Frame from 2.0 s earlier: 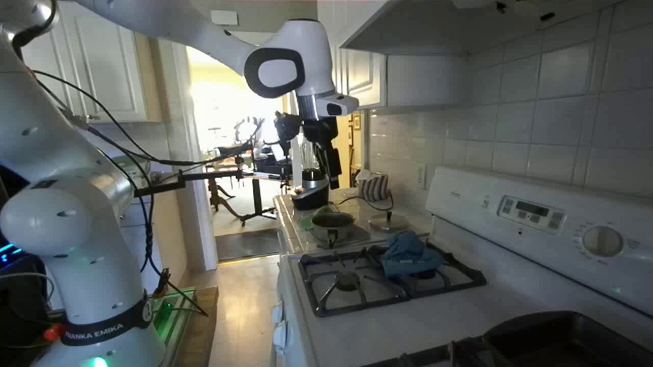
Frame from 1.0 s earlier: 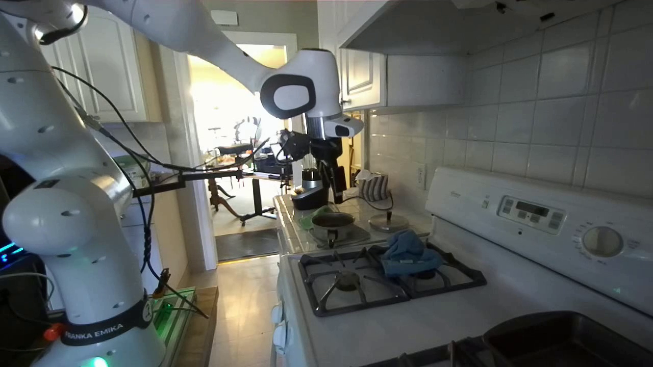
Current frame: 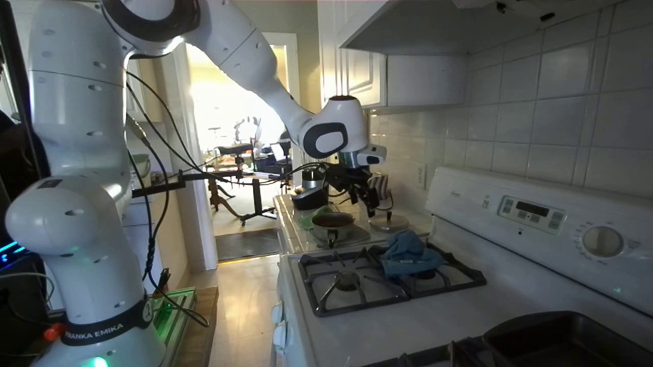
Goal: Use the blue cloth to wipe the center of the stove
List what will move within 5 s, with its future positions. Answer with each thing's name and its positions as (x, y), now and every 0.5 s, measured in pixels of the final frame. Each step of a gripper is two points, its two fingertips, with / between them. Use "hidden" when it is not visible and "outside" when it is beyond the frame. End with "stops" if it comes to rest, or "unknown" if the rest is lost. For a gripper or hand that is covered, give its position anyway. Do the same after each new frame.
blue cloth: (410, 255) (410, 255) (410, 255) (410, 255) (410, 255) (417, 258) (436, 265) (455, 277) (467, 285) (463, 302) (460, 316)
gripper: (372, 215)/(356, 204) (373, 215)/(358, 203) (387, 226)/(372, 213) (401, 235)/(386, 222) (411, 241)/(399, 233) (439, 238)/(435, 236) (464, 252)/(463, 251) (488, 257)/(487, 257) (498, 264)/(498, 263) (492, 283)/(492, 283) (481, 281)/(476, 275)

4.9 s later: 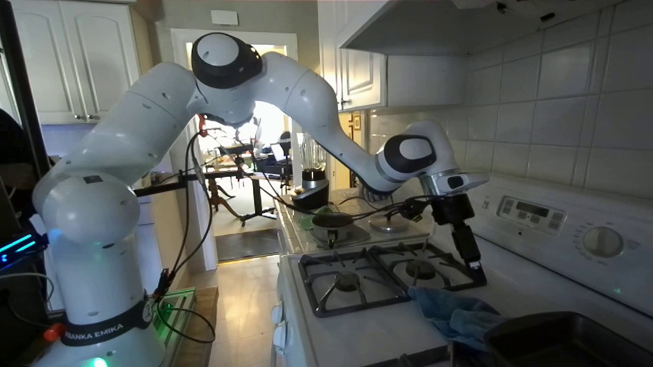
blue cloth: (460, 316) (460, 316) (460, 316) (455, 320) (441, 327) (416, 330) (391, 331) (373, 329) (374, 323) (391, 316) (411, 309)
gripper: (481, 280)/(476, 275) (481, 304)/(476, 296) (479, 305)/(477, 303) (463, 318)/(463, 318) (440, 326)/(440, 326) (413, 331)/(413, 331) (384, 330)/(384, 330) (363, 328)/(363, 328) (363, 317)/(363, 317) (384, 309)/(384, 309) (411, 302)/(410, 302)

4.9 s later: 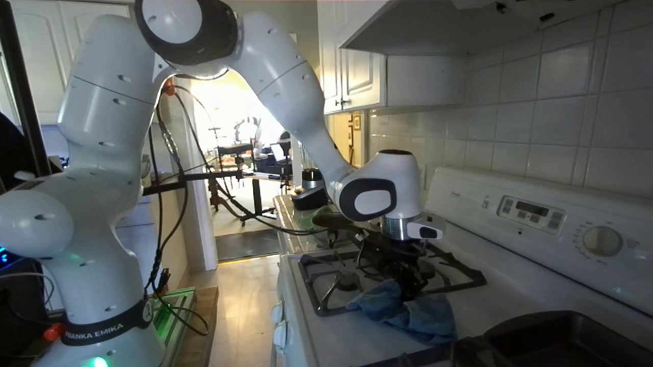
blue cloth: (408, 310) (432, 306) (451, 302) (465, 300) (477, 298) (484, 296) (486, 294) (480, 297) (472, 302) (462, 307) (448, 313)
gripper: (407, 303)/(407, 303) (430, 297)/(430, 297) (448, 293)/(448, 293) (461, 290)/(461, 290) (471, 288)/(471, 288) (480, 287)/(480, 287) (493, 289)/(492, 289) (484, 301)/(484, 301) (470, 310)/(470, 310) (459, 324)/(459, 324) (442, 332)/(442, 332)

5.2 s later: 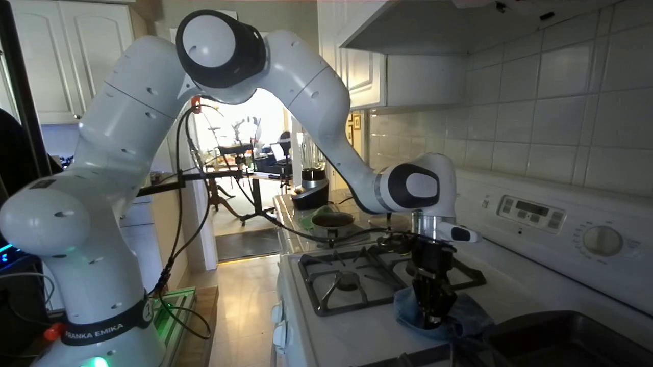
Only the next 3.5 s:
blue cloth: (442, 316) (426, 322) (406, 326) (388, 325) (369, 327) (362, 327) (358, 327) (355, 327)
gripper: (433, 334)/(433, 334) (412, 341)/(412, 341) (389, 345)/(389, 345) (368, 345)/(368, 345) (345, 346)/(345, 346) (331, 352)/(329, 340) (329, 341)/(327, 318) (333, 307)/(333, 288)

